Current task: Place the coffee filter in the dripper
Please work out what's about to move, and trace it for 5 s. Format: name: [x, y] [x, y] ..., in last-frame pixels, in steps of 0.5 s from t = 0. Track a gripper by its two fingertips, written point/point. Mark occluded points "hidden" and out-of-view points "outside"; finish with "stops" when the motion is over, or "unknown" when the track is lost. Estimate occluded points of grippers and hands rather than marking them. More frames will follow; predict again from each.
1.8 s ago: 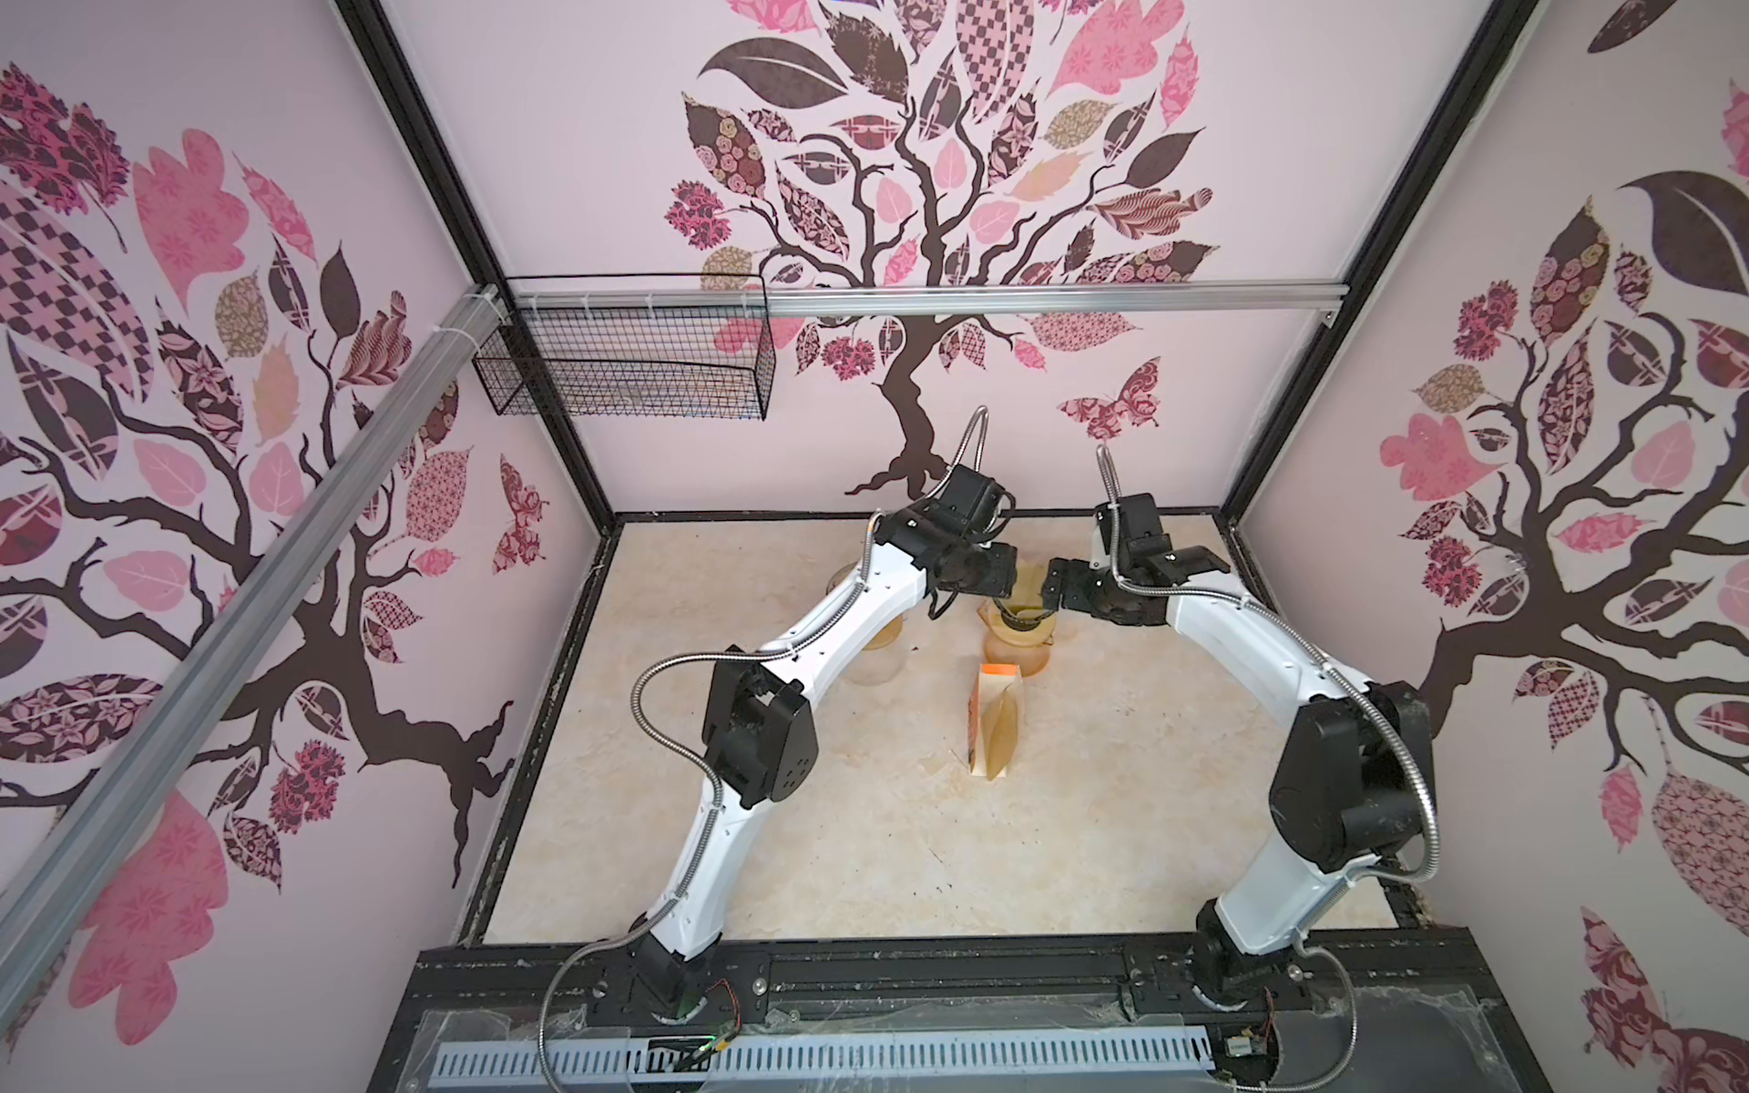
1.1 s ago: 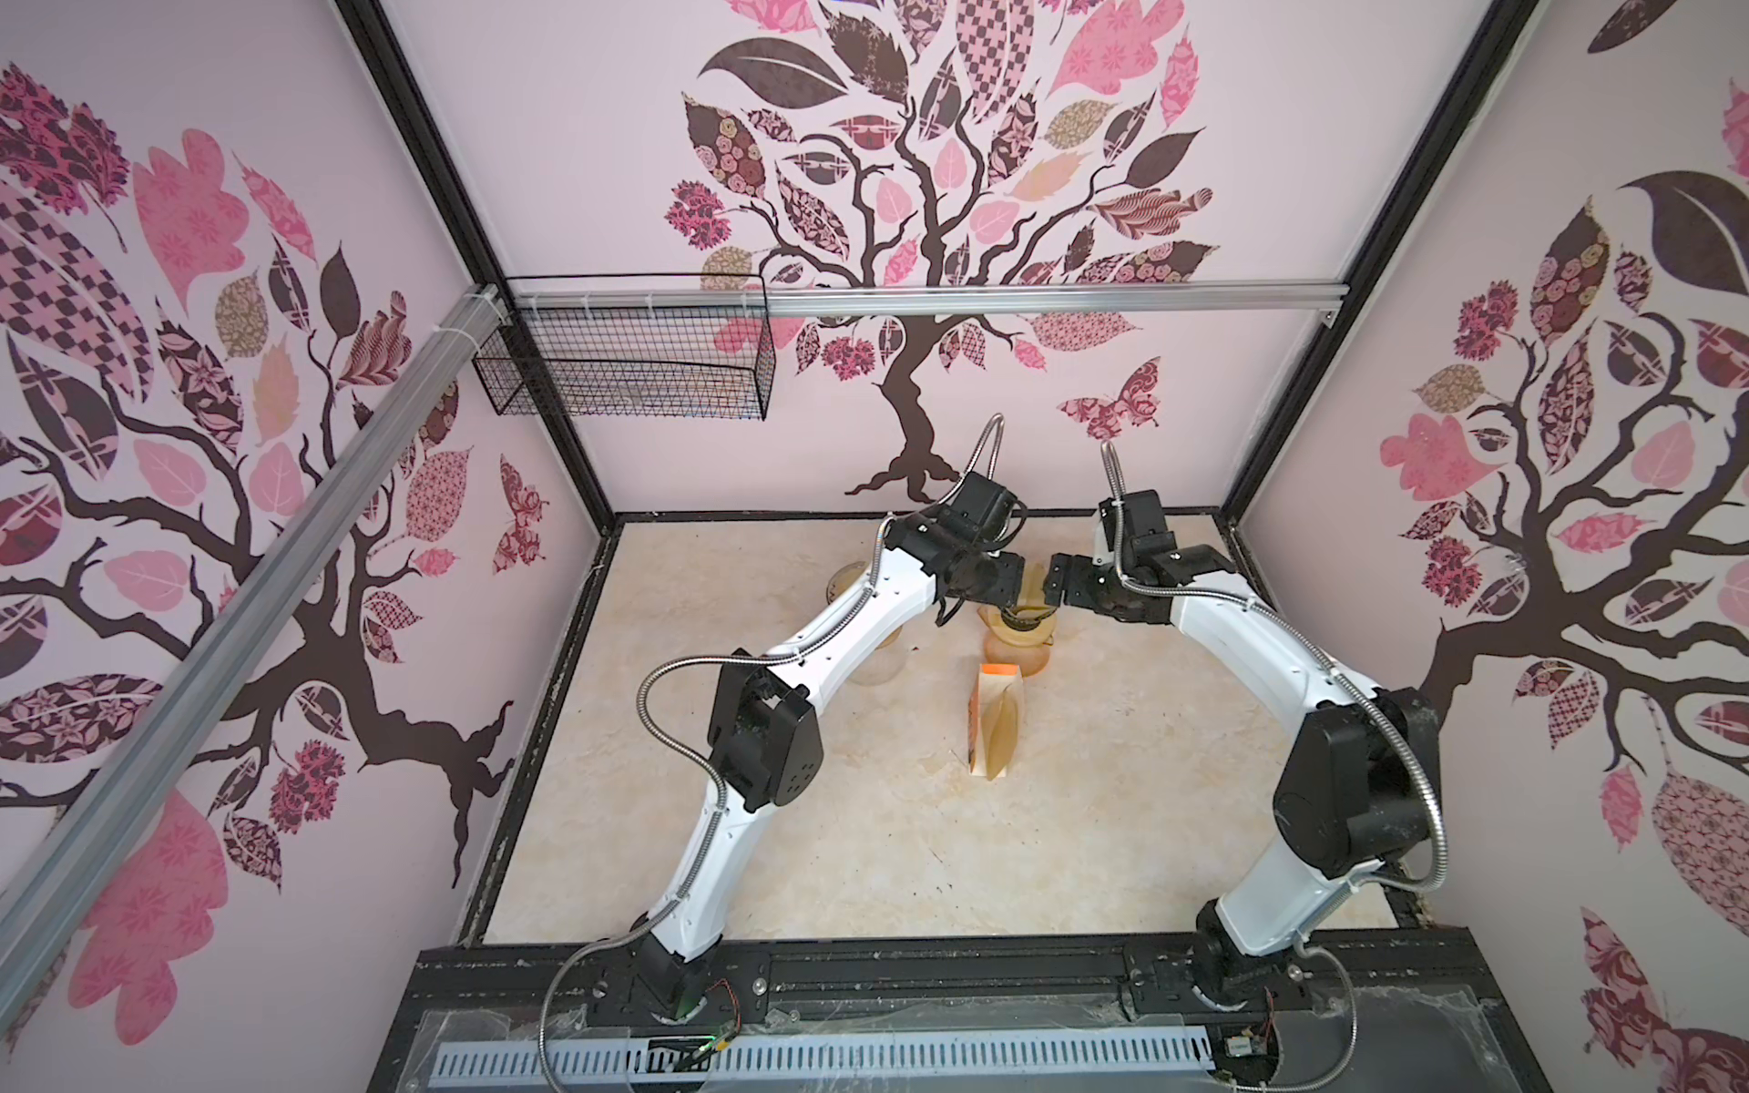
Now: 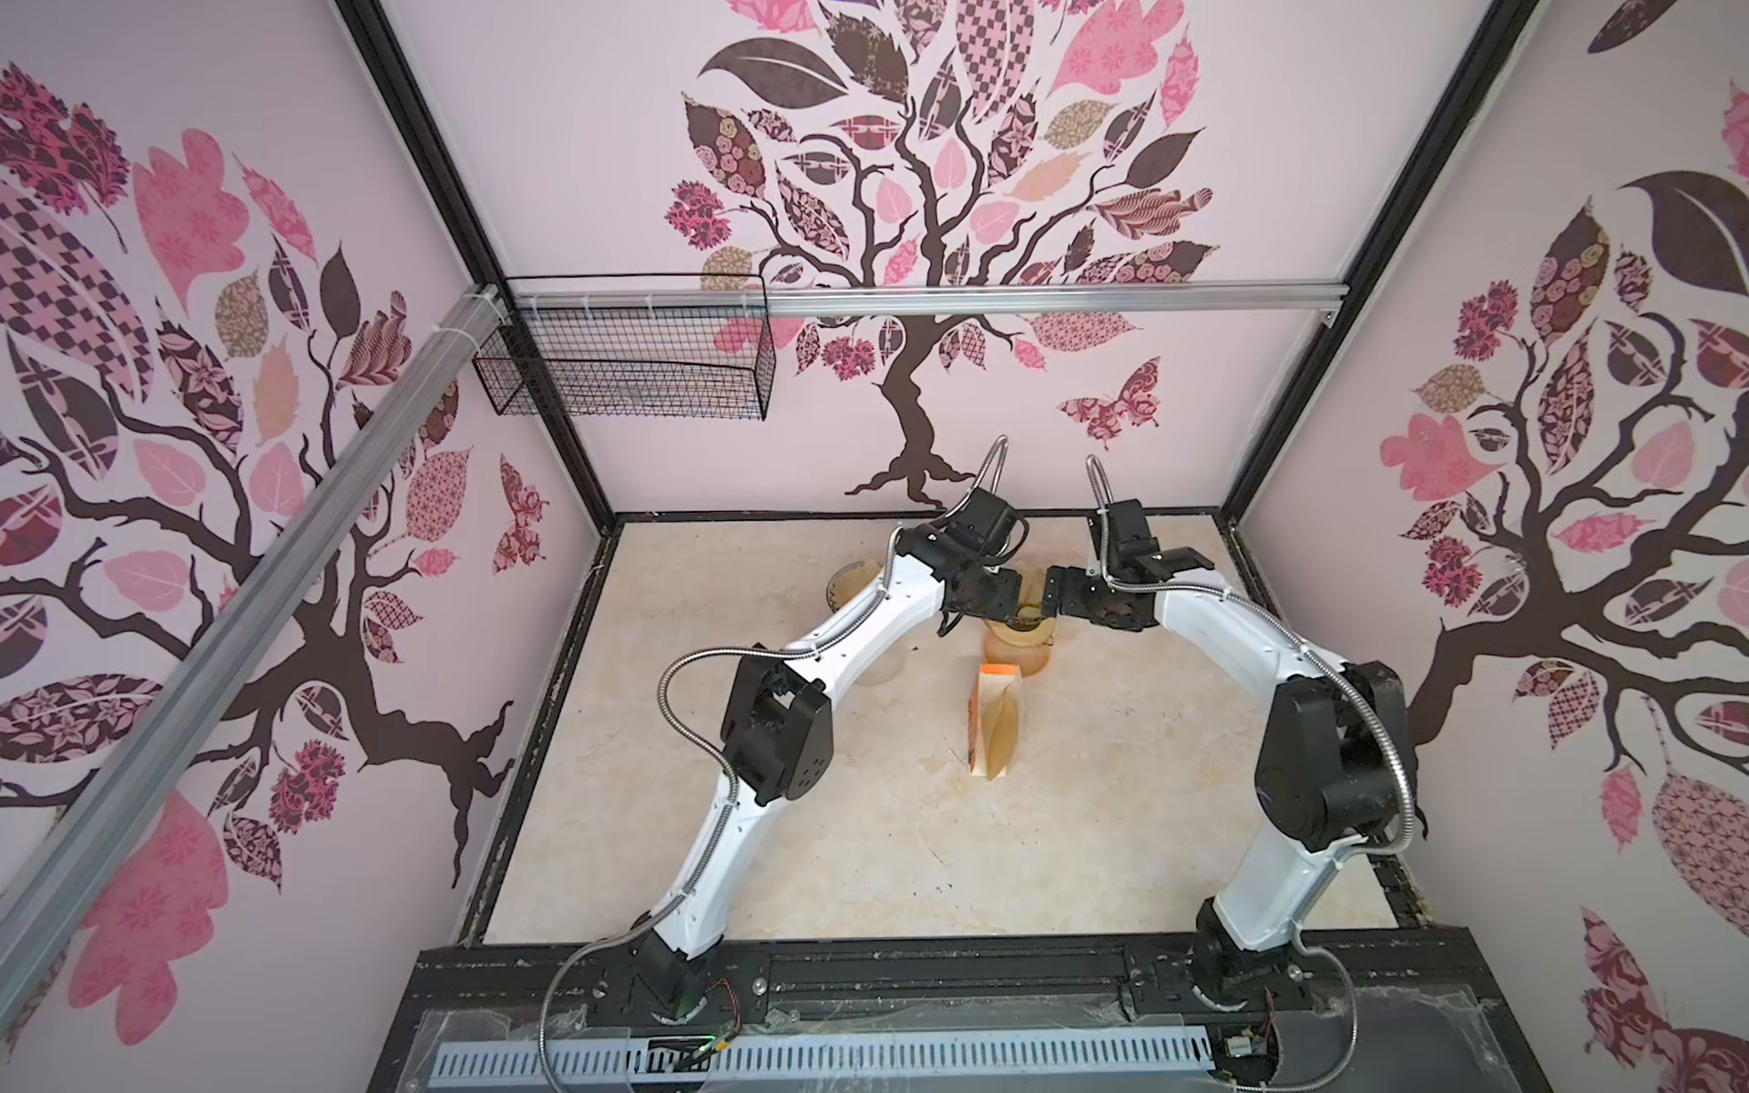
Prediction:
left gripper: [1022, 587]/[1017, 609] [1022, 587]/[1017, 609] [1023, 586]/[1017, 609] [1025, 582]/[1019, 607] [1006, 565]/[1000, 589] [987, 548]/[982, 571] [905, 568]/[907, 598] [741, 633]/[763, 660] [660, 655]/[707, 649] [638, 658]/[701, 652] [660, 653]/[723, 648]
right gripper: [1044, 604]/[1047, 579] [1045, 594]/[1051, 568] [1048, 586]/[1056, 560] [1052, 582]/[1060, 557] [1060, 578]/[1070, 552] [1067, 574]/[1079, 547] [1078, 586]/[1090, 558] [1095, 625]/[1104, 594] [1106, 648]/[1118, 607] stops

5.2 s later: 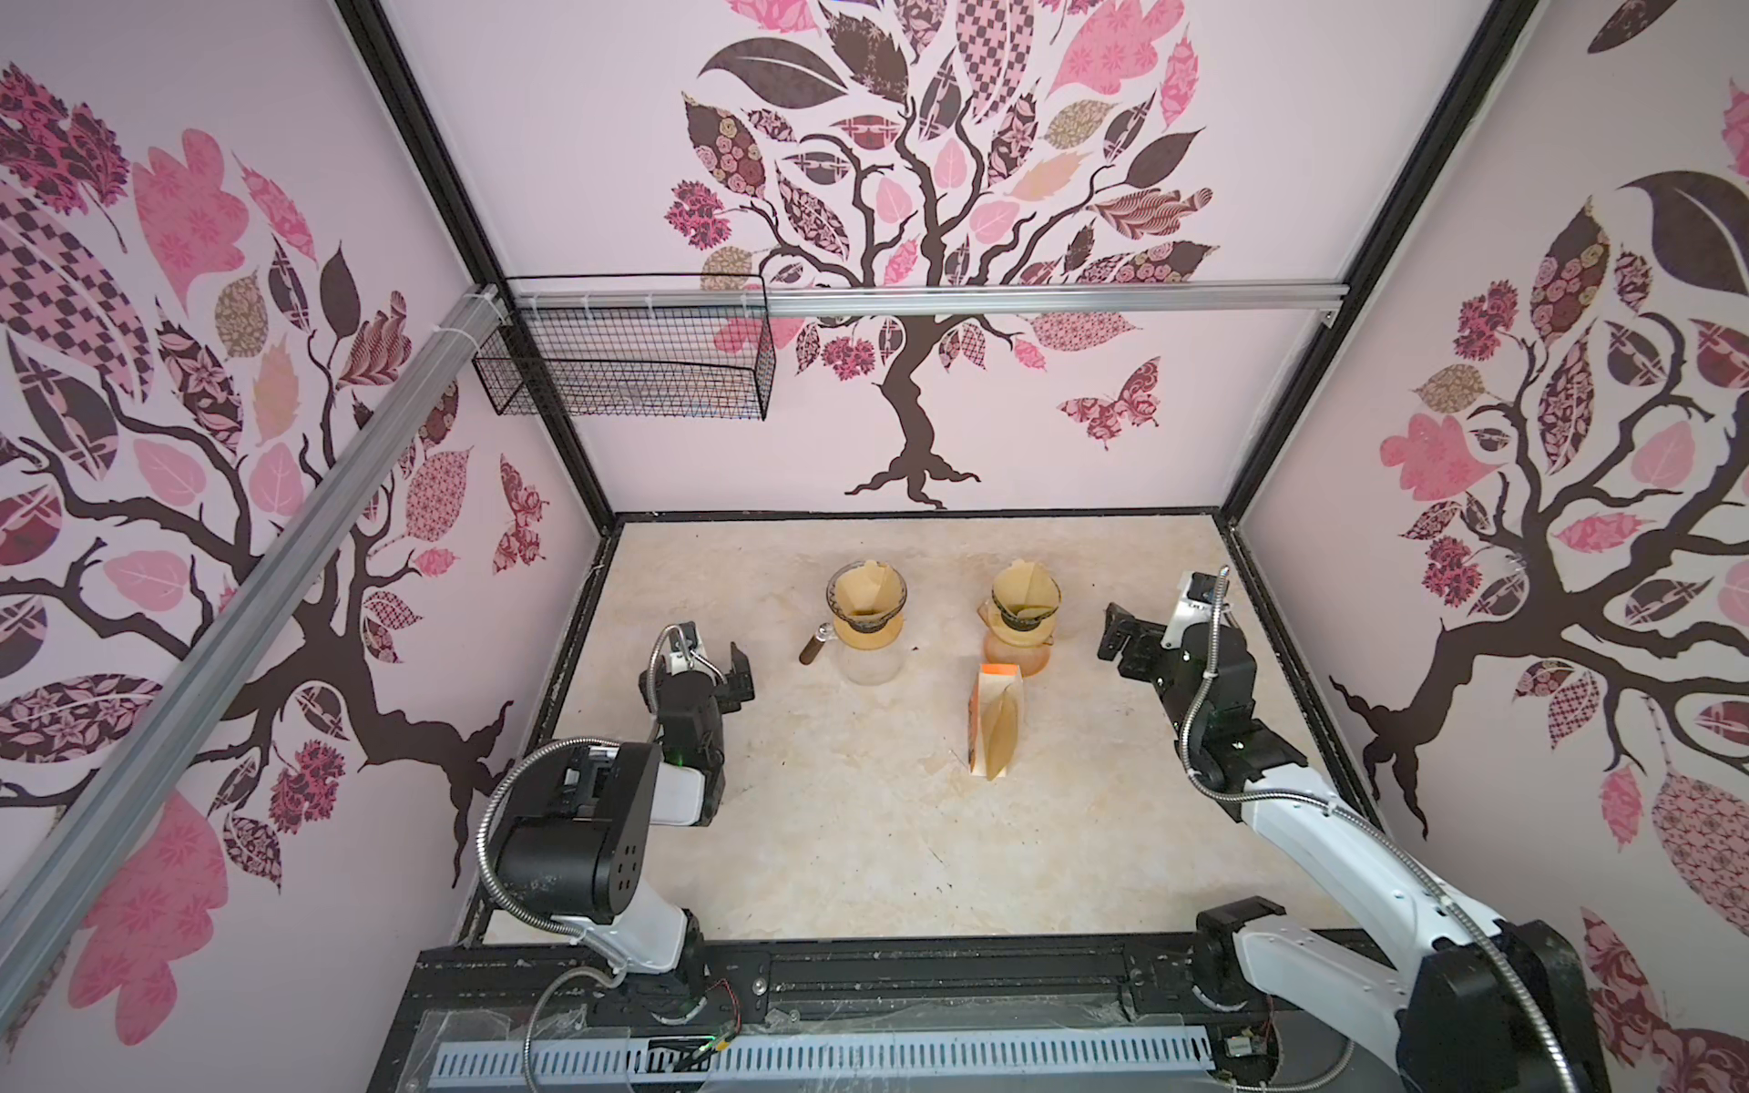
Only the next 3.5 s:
right gripper: [1101, 648]/[1112, 604] [1096, 675]/[1110, 634] [1115, 689]/[1131, 645] [1104, 704]/[1118, 661] [1108, 696]/[1118, 653] stops

